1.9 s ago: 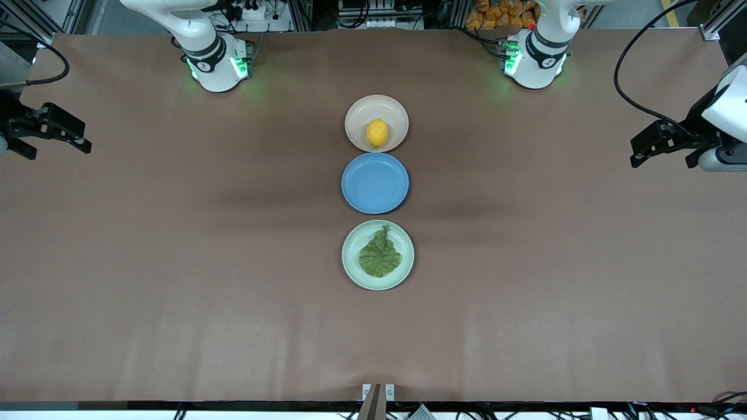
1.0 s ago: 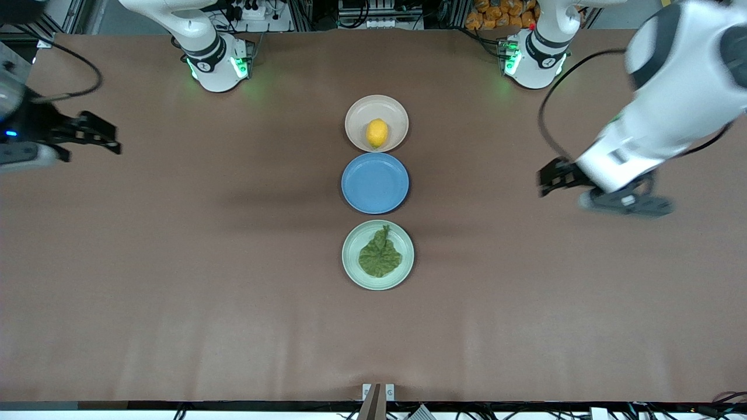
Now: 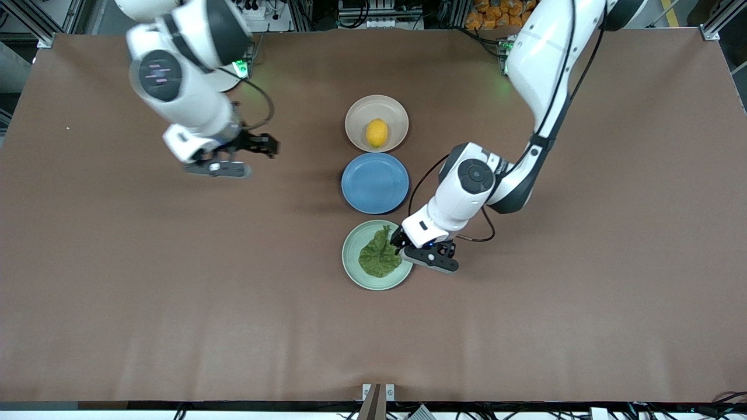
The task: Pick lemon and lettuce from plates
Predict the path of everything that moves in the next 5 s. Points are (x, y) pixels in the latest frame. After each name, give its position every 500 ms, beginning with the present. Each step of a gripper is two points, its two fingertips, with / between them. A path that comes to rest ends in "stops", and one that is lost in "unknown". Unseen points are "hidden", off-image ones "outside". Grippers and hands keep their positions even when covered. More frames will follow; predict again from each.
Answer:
yellow lemon: (377, 133) (377, 133) (377, 133) (377, 133) (377, 133) (377, 133) (377, 133) (377, 133) (330, 158) (279, 185) (232, 210)
green lettuce leaf: (379, 254) (379, 254) (379, 255) (379, 257) (378, 262) (420, 271) (483, 267) (542, 260) stops
robot's left gripper: (396, 253)/(427, 263) (371, 241)/(401, 251) (377, 247)/(403, 255) (379, 250)/(394, 255) (386, 260)/(387, 260) (424, 265)/(426, 266) (511, 263)/(513, 263) (562, 256)/(563, 256) (547, 250)/(548, 251) (543, 256)/(548, 256) (536, 266)/(564, 267)
robot's right gripper: (236, 152)/(272, 154) (264, 149)/(298, 151) (292, 143)/(324, 149) (321, 136)/(351, 143) (348, 129)/(376, 134) (364, 123)/(391, 128) (368, 127)/(389, 131) (366, 130)/(386, 134) (325, 144)/(346, 150) (277, 176)/(299, 182) (214, 201)/(238, 203)

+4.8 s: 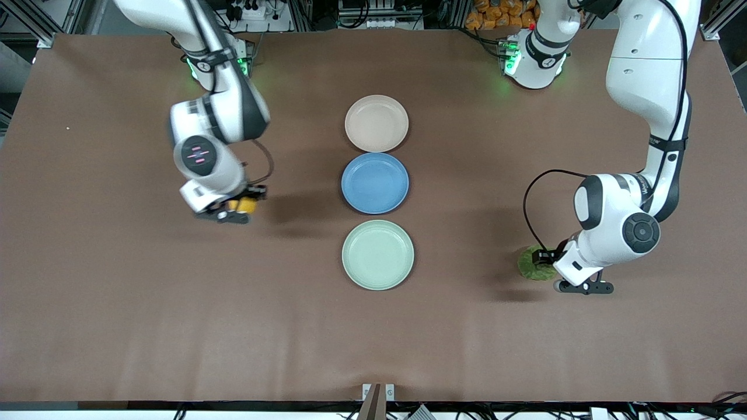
yellow lemon: (243, 204) (207, 224) (172, 243) (173, 243) (176, 243) stops
robot's left gripper: (537, 263)/(558, 264) (548, 269)/(581, 270) (568, 265)/(605, 267) (594, 248)/(636, 250) (607, 214)/(651, 217) (607, 186)/(655, 187) (614, 176)/(662, 176) (604, 167)/(653, 168) (614, 166)/(663, 166) (623, 167)/(674, 166) (623, 164)/(674, 162)
robot's right gripper: (234, 194)/(257, 197) (182, 220)/(206, 218) (158, 239)/(181, 234) (160, 241)/(190, 235) (160, 241)/(192, 235) (154, 233)/(185, 225) (144, 211)/(179, 204) (107, 183)/(149, 175) (50, 163)/(100, 156) (31, 149)/(81, 142) (25, 144)/(76, 137)

